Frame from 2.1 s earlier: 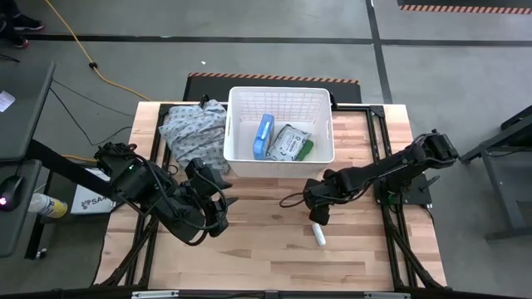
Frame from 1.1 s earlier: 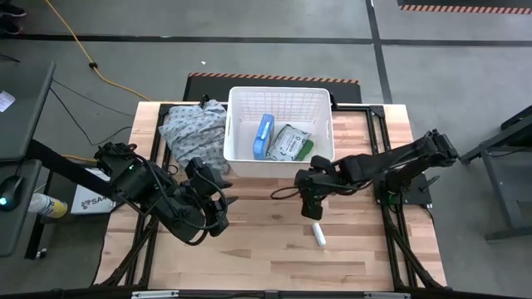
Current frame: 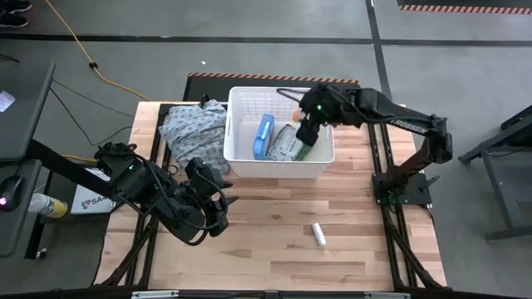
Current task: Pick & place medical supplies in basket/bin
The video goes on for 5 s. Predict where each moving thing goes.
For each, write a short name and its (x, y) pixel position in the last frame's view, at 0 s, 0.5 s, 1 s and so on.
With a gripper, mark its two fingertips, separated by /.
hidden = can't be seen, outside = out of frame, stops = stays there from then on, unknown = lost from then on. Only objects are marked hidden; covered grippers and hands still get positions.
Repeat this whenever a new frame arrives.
orange pill bottle: (299, 115) hidden hidden hidden hidden hidden hidden hidden hidden hidden (308, 137)
robot's right gripper: (300, 120)/(307, 110) (295, 120)/(302, 109) (289, 127)/(294, 117) (285, 126)/(291, 117) (293, 134)/(298, 125) (293, 136)/(299, 127) (294, 135)/(300, 124) (294, 135)/(300, 124) (294, 136)/(300, 124) (296, 135)/(304, 120) (298, 137)/(305, 121)

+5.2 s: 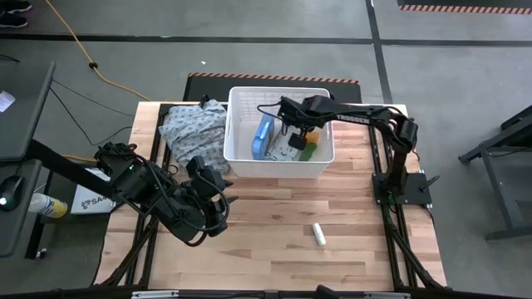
robot's left gripper: (232, 183)/(238, 198) (232, 183)/(238, 198) (232, 183)/(238, 198) (233, 184)/(240, 199) (235, 188)/(242, 202) (236, 189)/(243, 203) (236, 189)/(243, 203) (236, 191)/(243, 205) (235, 194)/(242, 208) stops
robot's right gripper: (298, 135)/(305, 119) (301, 129)/(309, 113) (301, 130)/(309, 111) (306, 164)/(307, 139) (327, 203)/(323, 180) (336, 208)/(339, 195) (334, 218)/(338, 206) (326, 221)/(333, 208) (323, 224)/(330, 211) (324, 227)/(331, 215) (318, 235)/(326, 225)

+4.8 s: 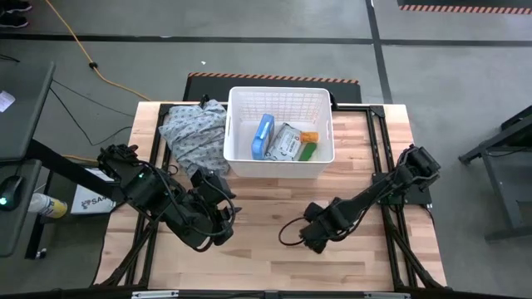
robot's right gripper: (319, 233)/(327, 221) (316, 237)/(323, 227) (313, 237)/(321, 226) (312, 236)/(320, 225) (312, 236)/(320, 226) (313, 239)/(321, 228) (316, 245)/(324, 236) (316, 244)/(324, 235) (319, 241)/(322, 237) (316, 237)/(318, 235) (312, 218)/(313, 216)

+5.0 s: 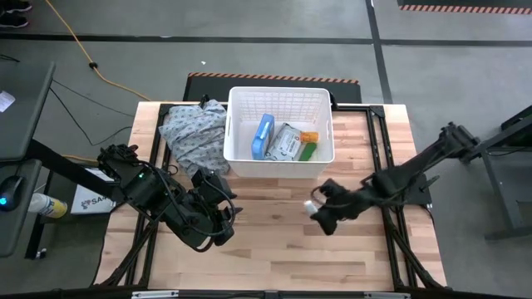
small white tube: (313, 212) (311, 194) (307, 173) (305, 153) (306, 143) (309, 135) (312, 127) (305, 129) (298, 130) (295, 134) (289, 143)
robot's right gripper: (312, 218)/(313, 216) (311, 202)/(311, 200) (304, 177)/(303, 175) (301, 155)/(301, 153) (302, 137)/(303, 135) (305, 126)/(307, 123) (307, 128)/(309, 125) (295, 129)/(297, 126) (289, 129)/(292, 126) (295, 139)/(298, 136) (291, 145)/(293, 141)

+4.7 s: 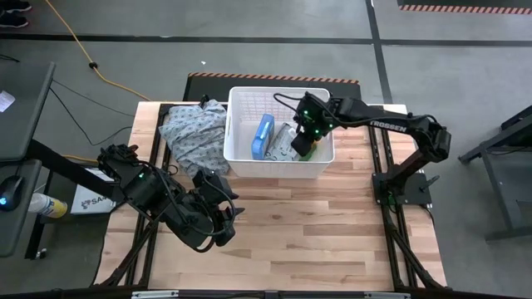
small white tube: (295, 137) (285, 146) (281, 149) stops
robot's left gripper: (238, 196)/(244, 210) (238, 195)/(245, 209) (238, 195)/(245, 209) (238, 195)/(244, 209) (238, 195)/(244, 209) (238, 195)/(244, 209) (238, 195)/(244, 209) (238, 195)/(244, 209) (238, 195)/(244, 209) (238, 191)/(245, 206) (233, 184)/(241, 198)
robot's right gripper: (296, 142)/(299, 139) (286, 149)/(289, 145) (283, 152)/(286, 149) (283, 152)/(285, 148) (281, 152)/(284, 146) (279, 152)/(283, 144) (278, 137)/(282, 129) (290, 123)/(293, 115) (309, 119)/(310, 112) (326, 139)/(324, 132) (345, 159)/(342, 151)

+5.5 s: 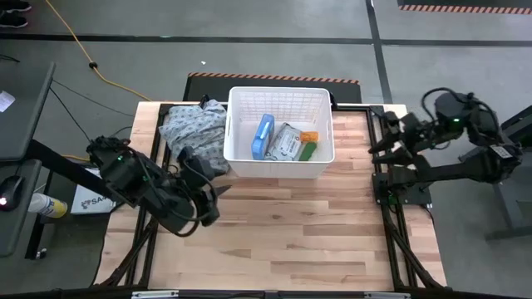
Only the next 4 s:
robot's left gripper: (226, 173)/(233, 188) (214, 158)/(220, 173) (194, 148)/(200, 160) (197, 159)/(200, 170) (199, 163)/(200, 173) (205, 168)/(205, 179) (209, 172)/(210, 181) (210, 171)/(211, 181) (217, 179)/(218, 188)
robot's right gripper: (371, 161)/(367, 153) (388, 160)/(384, 152) (389, 162)/(384, 153) (389, 173)/(383, 165) (394, 180)/(387, 172) (380, 191)/(374, 184) (368, 193)/(361, 186) stops

